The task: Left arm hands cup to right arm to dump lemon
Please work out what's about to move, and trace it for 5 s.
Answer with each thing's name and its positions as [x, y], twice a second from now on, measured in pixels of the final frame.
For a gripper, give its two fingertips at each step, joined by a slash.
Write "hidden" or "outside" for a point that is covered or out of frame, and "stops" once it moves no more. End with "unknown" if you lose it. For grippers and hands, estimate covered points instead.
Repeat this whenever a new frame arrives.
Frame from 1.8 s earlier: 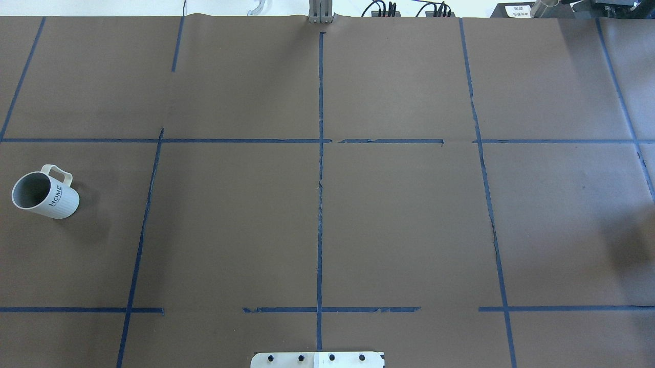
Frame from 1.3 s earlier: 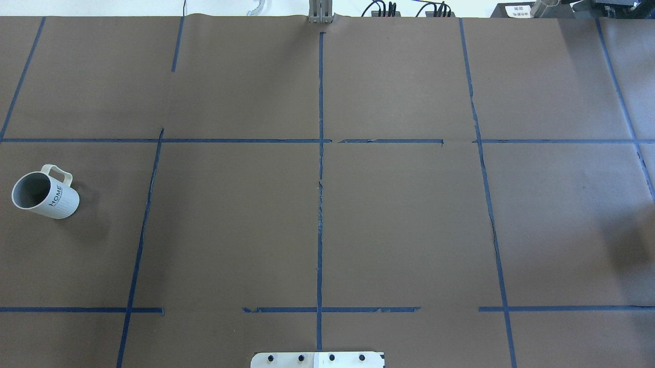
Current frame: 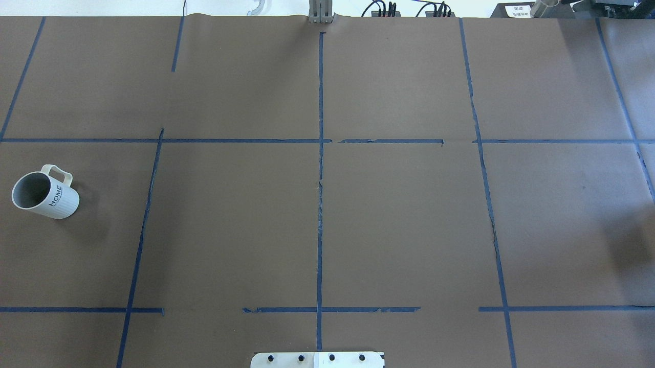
white mug: [47, 194] [47, 194] [47, 194] [47, 194] [47, 194] [56, 188] [139, 149] [218, 135] [284, 129] [292, 129] [301, 129]
yellow lemon: hidden hidden hidden hidden hidden hidden hidden hidden [282, 132] [290, 131] [299, 131]
robot's left gripper: outside outside outside outside/[27, 188] outside/[29, 198] [25, 190]/[27, 190] [105, 150]/[106, 149] [215, 142]/[217, 141] [261, 134]/[263, 133] [271, 129]/[273, 128] [277, 130]/[279, 129]
robot's right gripper: outside outside outside outside outside outside outside [564, 124]/[594, 109] [413, 129]/[450, 116] [328, 176]/[370, 160] [307, 180]/[349, 165]

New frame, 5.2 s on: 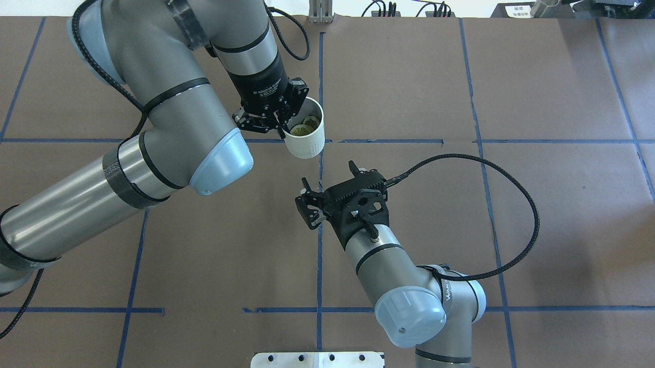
white mug: [304, 129] [311, 141] [318, 153] [321, 158] [326, 163] [327, 163] [328, 165] [340, 170] [392, 166] [535, 150] [611, 141]
yellow lemon: [302, 131] [310, 143] [317, 156] [320, 162] [324, 168] [325, 170] [326, 172] [339, 179] [367, 178] hidden hidden
robot's left gripper: [282, 135]/[284, 134] [296, 153]/[297, 152] [298, 161]/[299, 160] [302, 169]/[304, 168] [306, 174]/[307, 173] [307, 176]/[309, 175] [303, 179]/[314, 173] [274, 181]/[320, 154] [265, 175]/[311, 148] [252, 170]/[297, 142] [244, 164]/[289, 137]
robot's right gripper: [304, 179]/[347, 164] [299, 178]/[342, 162] [301, 177]/[344, 161] [301, 176]/[344, 160] [301, 176]/[344, 160] [303, 174]/[344, 159] [304, 174]/[342, 160] [320, 181]/[357, 167] [411, 174]/[447, 162] [530, 153]/[560, 150] [614, 153]/[636, 155]

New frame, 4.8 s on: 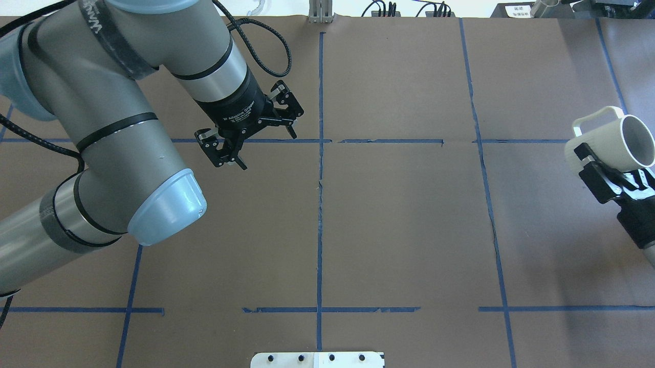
white mug: [611, 141] hidden hidden hidden hidden hidden hidden hidden hidden hidden [650, 112]
robot's left gripper: [246, 166]/[291, 138] [244, 164]/[289, 136] [244, 162]/[289, 134] [244, 160]/[289, 133] [243, 160]/[289, 132] [242, 159]/[287, 131] [241, 157]/[286, 130] [240, 158]/[285, 130] [240, 157]/[285, 129] [240, 156]/[285, 128] [238, 152]/[283, 124]
robot's right gripper: [578, 145]/[605, 146] [654, 163]/outside outside outside outside outside outside outside outside outside [654, 102]/[640, 123]

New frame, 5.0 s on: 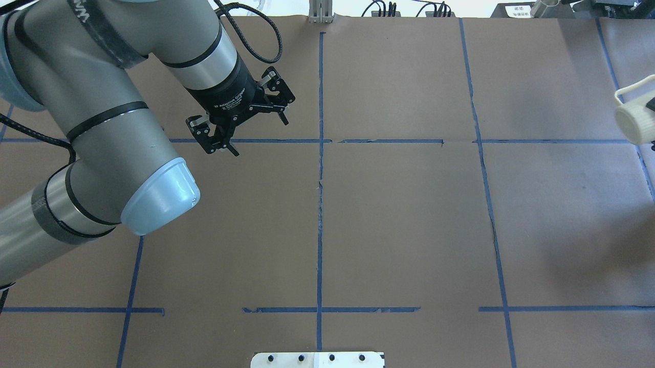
white mug: [650, 112] [571, 69] [467, 83] [389, 103] [355, 117] [344, 126] [335, 133] [334, 133] [334, 134] [336, 135] [338, 138]
robot's left gripper: [237, 152]/[282, 124] [235, 144]/[279, 116] [239, 137]/[284, 110] [267, 119]/[314, 94] [288, 111]/[334, 87] [287, 118]/[328, 97] [295, 142]/[334, 123] [302, 146]/[331, 133] [307, 146]/[324, 138] [313, 143]/[316, 142] [312, 144]/[315, 142]
robot's right gripper: [646, 99]/[634, 120] [551, 61]/[560, 78] [431, 83]/[459, 87] [350, 120]/[386, 116] [317, 135]/[355, 129] [313, 140]/[352, 133] [313, 140]/[351, 133] [312, 140]/[351, 133] [311, 138]/[350, 132] [311, 140]/[350, 133] [321, 152]/[364, 145]

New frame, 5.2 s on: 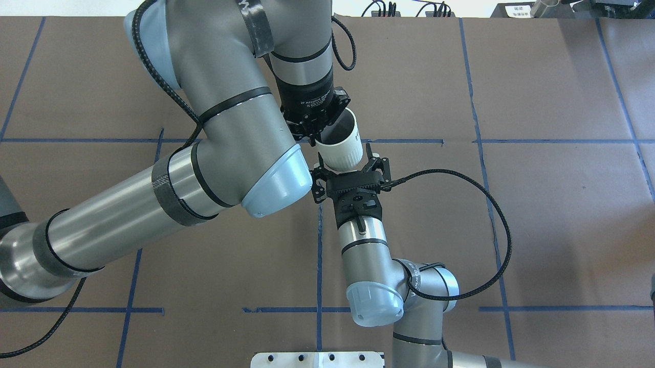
white mug: [339, 139] [323, 127] [246, 136] [150, 155] [80, 168] [35, 178] [38, 169] [39, 178] [40, 185] stops
robot's left gripper: [313, 142]/[315, 141] [310, 126]/[312, 125] [224, 138]/[226, 138] [89, 146]/[91, 145] [29, 167]/[31, 167] outside [3, 172]/[5, 171] outside/[4, 179] outside/[16, 174] outside outside
robot's right gripper: [321, 159]/[364, 152] [318, 178]/[359, 169] [314, 158]/[357, 148] [377, 128]/[416, 118] [463, 105]/[499, 97] [495, 103]/[530, 98] [497, 104]/[531, 98] [496, 104]/[531, 98] [506, 101]/[541, 97] [591, 105]/[626, 103] outside

